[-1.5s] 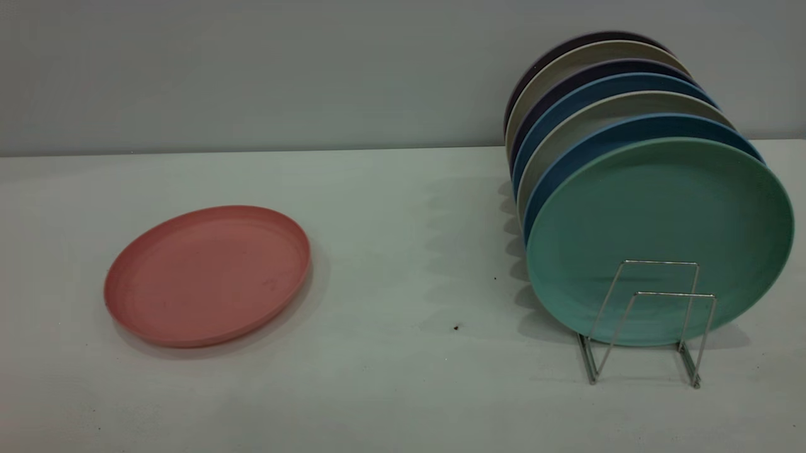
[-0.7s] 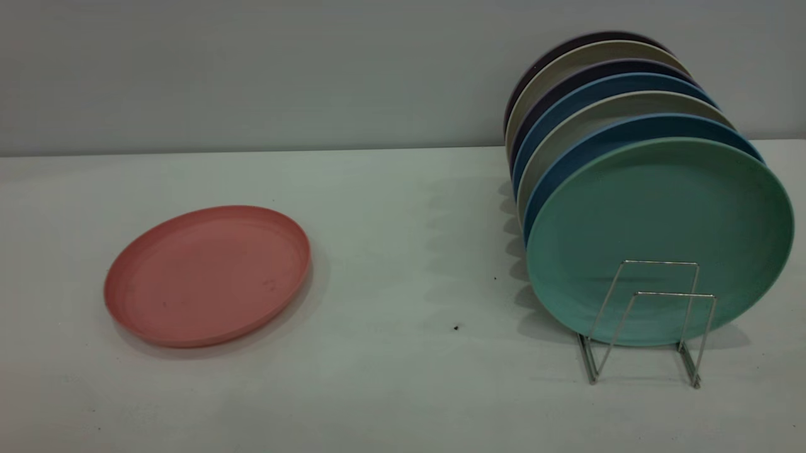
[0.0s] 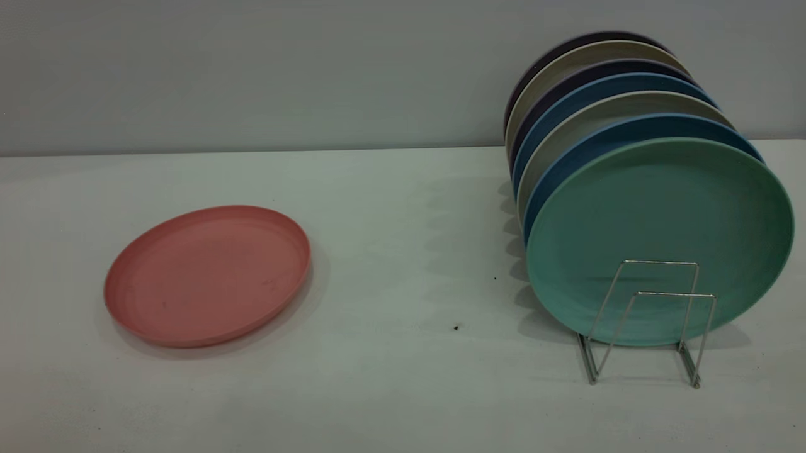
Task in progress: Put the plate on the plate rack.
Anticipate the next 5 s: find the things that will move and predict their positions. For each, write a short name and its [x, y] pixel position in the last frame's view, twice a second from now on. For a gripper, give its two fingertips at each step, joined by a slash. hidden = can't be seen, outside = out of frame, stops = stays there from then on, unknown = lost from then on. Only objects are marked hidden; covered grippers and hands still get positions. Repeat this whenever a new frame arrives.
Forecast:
robot's left gripper: outside outside outside outside outside outside outside/[36, 242] [57, 254]/[99, 249] [81, 279]/[118, 275] [96, 290]/[130, 286] [119, 272]/[126, 271]
robot's right gripper: outside outside outside outside outside outside outside [762, 155]/[794, 154] [757, 143]/[789, 142] stops

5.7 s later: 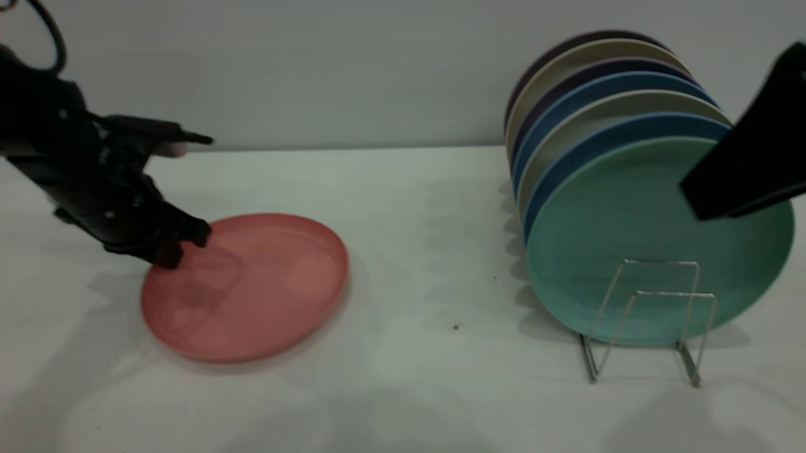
pink plate: [244, 287] [244, 281] [232, 290] [229, 298] [264, 292] [287, 297] [301, 314] [293, 326] [279, 329] [308, 306] [334, 285]
robot's left gripper: [171, 260]/[174, 261] [177, 223]/[179, 224] [161, 192]/[162, 193] [182, 197]/[182, 198] [196, 201]/[196, 202] [216, 209]/[217, 209] [219, 231]/[221, 231] [254, 224]/[254, 225] [258, 211]/[259, 213] [295, 199]/[295, 201] [307, 156]/[307, 158]
robot's right gripper: [700, 198]/[725, 198] [648, 190]/[668, 190] [631, 173]/[646, 171] [547, 199]/[560, 192] [552, 211]/[566, 202] [552, 211]/[566, 202] [518, 217]/[536, 209] [515, 225]/[534, 217] [503, 211]/[523, 203] [468, 208]/[487, 198] [442, 219]/[464, 201]

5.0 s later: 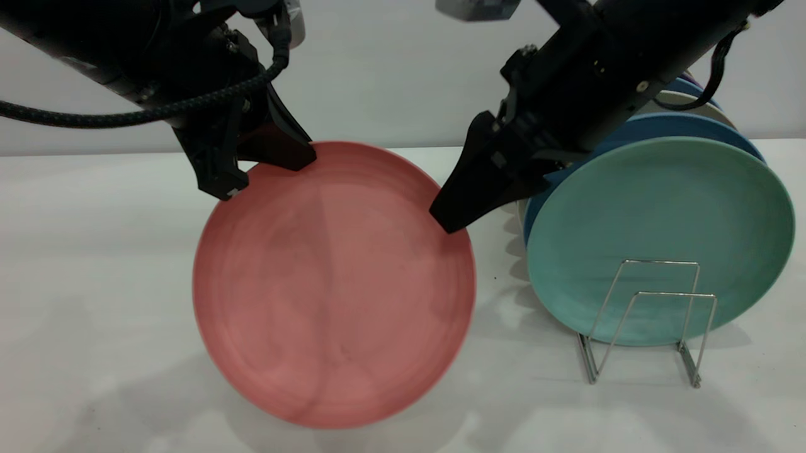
pink plate: [334, 284] [344, 292] [358, 287] [366, 278] [374, 276] [378, 289] [443, 271] [517, 248] [591, 225] [632, 186] [644, 167]
robot's left gripper: [306, 156]/[307, 158] [314, 164]/[314, 166] [323, 157]/[324, 159] [330, 142]/[331, 144] [330, 146]/[331, 151] [314, 127]/[338, 167] [198, 121]/[227, 130] [167, 114]/[201, 116] [156, 110]/[194, 106] stops
robot's right gripper: [443, 216]/[465, 200] [435, 220]/[458, 199] [424, 217]/[448, 198] [407, 247]/[421, 234] [417, 237]/[424, 231] [419, 250]/[426, 243] [454, 258]/[460, 250] [509, 222]/[514, 213] [606, 171]/[609, 161] [644, 125]/[645, 110] [651, 109]/[650, 91]

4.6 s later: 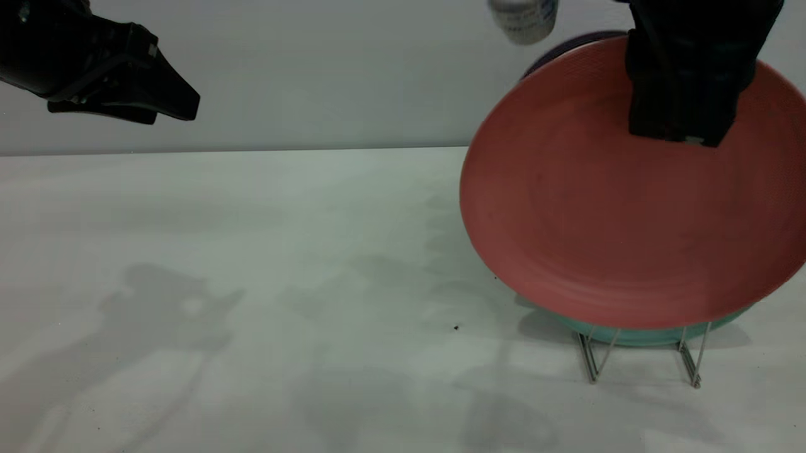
pink plate: [637, 182] [646, 163] [667, 130] [676, 138] [684, 146] [686, 177] [686, 215] [667, 242] [659, 274] [660, 286] [660, 282]
robot's right gripper: [647, 125]/[648, 109] [651, 103]/[650, 85] [673, 72]/[672, 54] [692, 66]/[693, 48] [683, 93]/[684, 76] [689, 94]/[690, 77] [695, 163]/[696, 146] [673, 201]/[673, 185] [657, 225]/[657, 210] [657, 245]/[660, 207] [662, 191]/[670, 151]

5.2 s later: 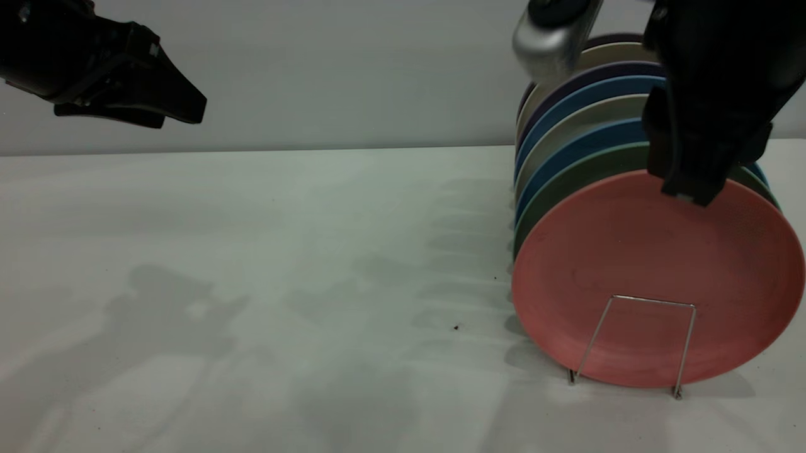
robot's left gripper: [166, 116]/[202, 111] [159, 67]/[194, 64] outside outside outside outside outside outside outside outside outside
robot's right gripper: [667, 170]/[680, 130] [692, 56]/[721, 25] outside outside outside outside outside outside outside outside outside

